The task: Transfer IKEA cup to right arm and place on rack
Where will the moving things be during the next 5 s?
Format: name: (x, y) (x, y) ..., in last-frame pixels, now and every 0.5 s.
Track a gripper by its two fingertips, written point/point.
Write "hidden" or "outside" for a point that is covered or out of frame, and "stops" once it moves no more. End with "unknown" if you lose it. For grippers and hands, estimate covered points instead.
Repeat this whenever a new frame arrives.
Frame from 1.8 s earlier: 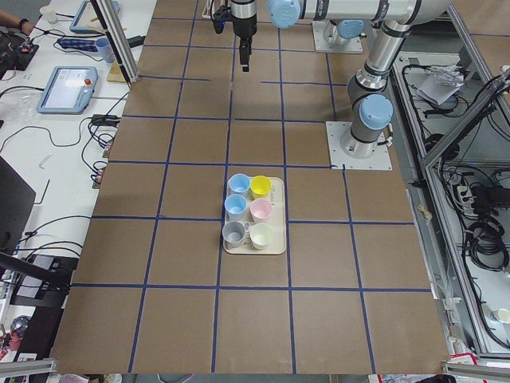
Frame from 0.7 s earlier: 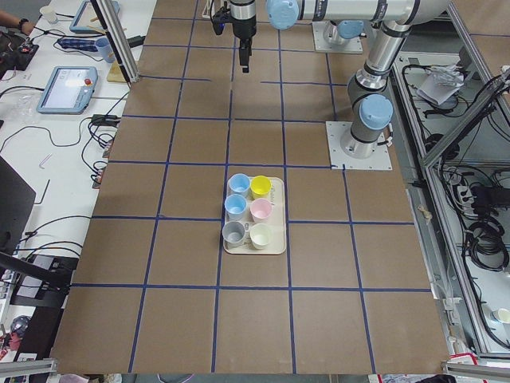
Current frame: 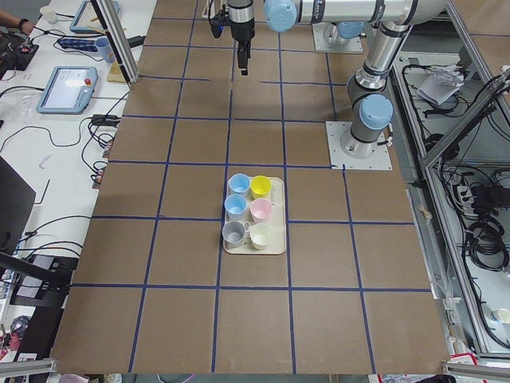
robot's left gripper: (245, 76)/(247, 60) (236, 91)/(240, 74) (227, 120)/(237, 103) (222, 156)/(237, 139) (219, 176)/(238, 161) (216, 189)/(236, 175) (217, 192)/(237, 179) (218, 195)/(238, 182) (220, 197)/(238, 184) (224, 198)/(238, 188) (233, 192)/(235, 190)

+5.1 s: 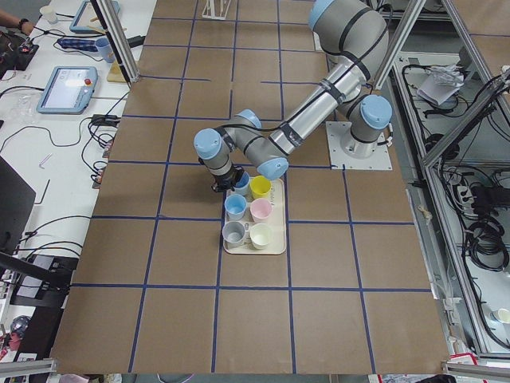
light blue cup: (240, 184) (233, 153) (226, 117) (221, 70) (216, 23) (211, 2) hidden hidden hidden hidden hidden
robot's left gripper: (234, 189)/(234, 189) (232, 167)/(232, 167) (222, 129)/(223, 128) (219, 77)/(219, 76) (222, 36)/(221, 35) (217, 6)/(217, 6) outside outside outside outside outside

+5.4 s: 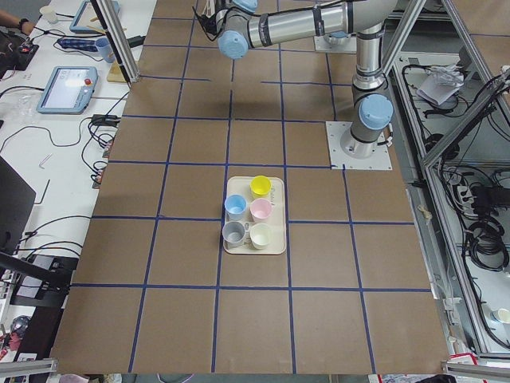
robot's left gripper: outside outside outside outside outside outside outside (225, 8)/outside (237, 32)/(222, 10) (244, 70)/(238, 48) (245, 80)/(240, 63)

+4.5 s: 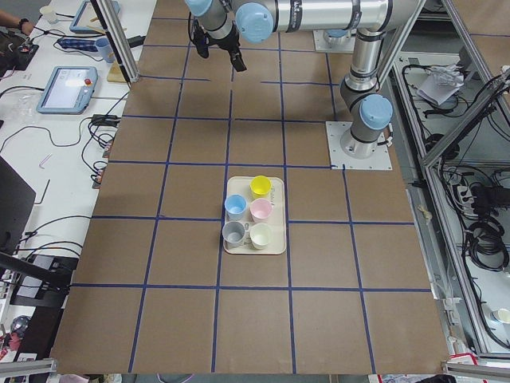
robot's left gripper: (244, 70)/(238, 49) (245, 81)/(240, 64) (247, 77)/(244, 62) (248, 71)/(248, 56) (249, 74)/(251, 59) (249, 76)/(250, 61) (248, 74)/(249, 59) (244, 75)/(246, 60) stops

